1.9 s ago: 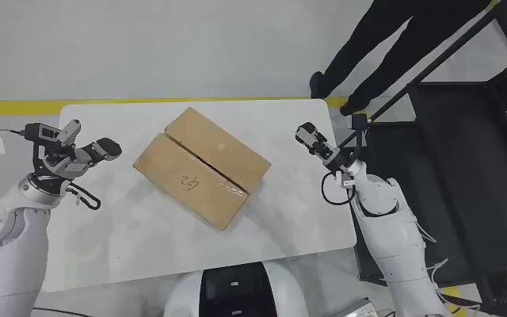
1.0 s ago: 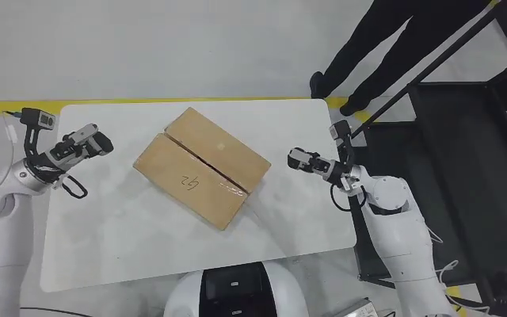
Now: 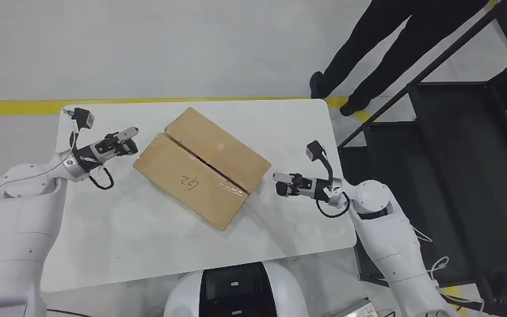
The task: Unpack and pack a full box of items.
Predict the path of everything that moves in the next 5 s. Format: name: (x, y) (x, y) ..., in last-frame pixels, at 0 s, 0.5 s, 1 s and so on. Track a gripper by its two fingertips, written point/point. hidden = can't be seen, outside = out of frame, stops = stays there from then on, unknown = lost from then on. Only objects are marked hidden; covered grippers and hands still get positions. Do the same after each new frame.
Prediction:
cardboard box: (203, 169) (208, 172) (211, 179) (214, 186) (217, 191) stops
robot's left gripper: (138, 141)/(135, 130) (154, 153)/(150, 144) (154, 188)/(150, 181) (165, 215)/(160, 209) (147, 179)/(125, 176) (154, 177)/(134, 175) (161, 184)/(140, 181) (173, 191)/(154, 186) (183, 161)/(163, 152) (191, 138)/(176, 125) (187, 123)/(171, 106)
robot's right gripper: (274, 175)/(277, 185) (279, 154)/(283, 165) (278, 153)/(281, 167) (285, 144)/(288, 154) (282, 184)/(281, 187) (272, 193)/(270, 196) (283, 226)/(263, 227) (280, 248)/(261, 246) (278, 270)/(261, 266) (262, 262)/(255, 257) (248, 281)/(249, 273)

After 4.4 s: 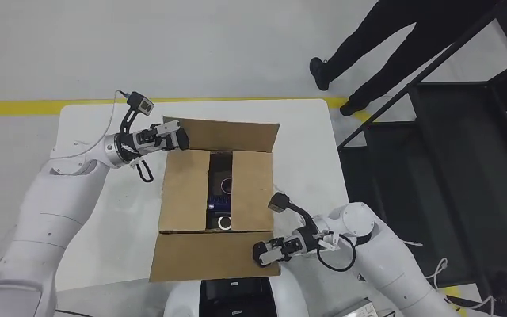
dark metal cylinder: (228, 186) (228, 185) (228, 183) (227, 181) (226, 179) stops
robot's left gripper: (192, 138)/(176, 125) (188, 127)/(172, 111) (185, 111)/(172, 89) (182, 120)/(177, 98) (178, 129)/(180, 105) (154, 98)/(137, 80) (151, 160)/(129, 147) (155, 169)/(134, 155) (140, 155)/(109, 145) (114, 146)/(69, 139) (130, 175)/(117, 155)
robot's right gripper: (262, 261)/(255, 257) (252, 275)/(250, 268) (238, 271)/(249, 254) (234, 263)/(248, 243) (230, 259)/(244, 237) (230, 238)/(239, 220) (202, 207)/(222, 200) (198, 209)/(218, 204) (172, 214)/(187, 210) (114, 247)/(140, 225) (118, 243)/(149, 217)

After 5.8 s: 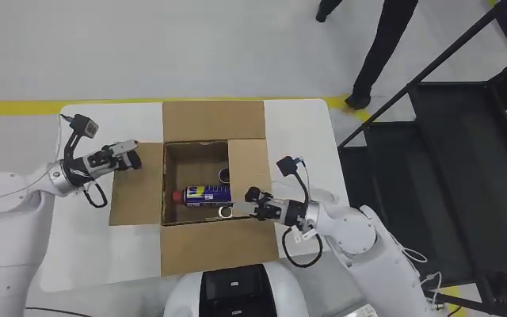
robot's left gripper: (143, 156)/(134, 143) (210, 154)/(212, 152) (222, 164)/(235, 161) (243, 154)/(254, 152) (270, 156)/(277, 158) (248, 145)/(248, 146) (190, 153)/(183, 154) (131, 150)/(102, 153) stops
robot's right gripper: (232, 206)/(247, 196) (262, 204)/(271, 199) (260, 209)/(265, 206) (246, 219)/(251, 212) (243, 225)/(251, 213) (278, 197)/(300, 202) (266, 192)/(287, 191) (218, 193)/(255, 177) (217, 188)/(257, 168) (216, 185)/(253, 167) (210, 183)/(247, 167)

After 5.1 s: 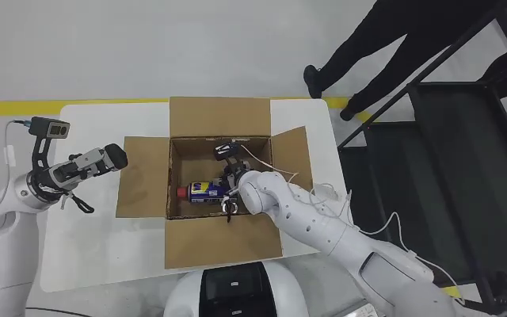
dark metal cylinder: (231, 172) (230, 169) (249, 152) (302, 132) (337, 139) (334, 158) (331, 165) (327, 165) (324, 164) hidden (324, 164)
robot's right gripper: (211, 182)/(247, 166) (219, 172)/(233, 166) (232, 155)/(249, 149) (295, 127)/(312, 126) (349, 139)/(364, 142) (338, 158)/(350, 161) (324, 162)/(336, 165) (313, 158)/(339, 163) (319, 142)/(359, 148) (245, 152)/(291, 125) (196, 193)/(234, 159)

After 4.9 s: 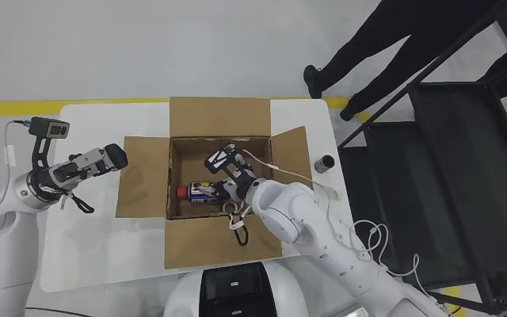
blue WD-40 spray can: (208, 192) (208, 192) (208, 192) (208, 192) (208, 192) (208, 192) (208, 192) (208, 192) (208, 191) (208, 183) (212, 169)
robot's right gripper: (198, 190)/(236, 157) (195, 193)/(233, 160) (195, 193)/(233, 160) (195, 193)/(233, 160) (202, 207)/(222, 162) (205, 206)/(217, 162) (207, 211)/(217, 168) (205, 212)/(215, 170) (206, 206)/(212, 174) (206, 196)/(210, 174) (207, 184)/(213, 161)

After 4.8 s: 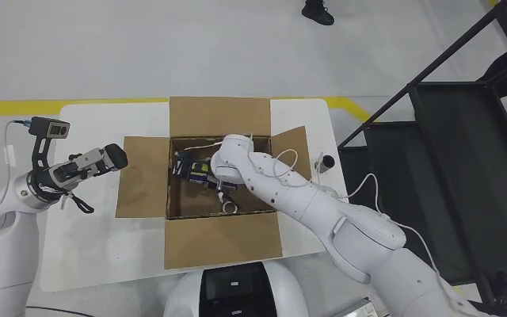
cardboard box: (220, 178) (220, 178) (220, 178) (220, 178) (220, 178) (221, 177) (223, 177) (209, 174) (200, 173) stops
blue WD-40 spray can: (208, 174) (219, 162) (225, 166) (225, 166) (225, 166) (228, 164) (234, 160) (253, 153) (267, 148) (282, 149) (316, 152)
silver metal ring: (230, 208) (230, 208) (230, 208) (230, 208) (230, 208) (230, 207) (231, 207) (221, 204) (214, 203) stops
robot's left gripper: (128, 151)/(98, 154) (128, 151)/(98, 154) (128, 151)/(98, 154) (128, 151)/(98, 154) (111, 153)/(101, 149) (136, 166)/(134, 158) (146, 157)/(144, 152) (127, 141)/(126, 140) (113, 151)/(109, 148) (79, 150)/(55, 143) (65, 141)/(28, 143)
robot's right gripper: (206, 186)/(211, 164) (217, 178)/(225, 153) (220, 180)/(229, 153) (220, 180)/(229, 153) (220, 180)/(229, 153) (220, 180)/(229, 153) (229, 174)/(241, 147) (249, 167)/(265, 140) (256, 160)/(275, 133) stops

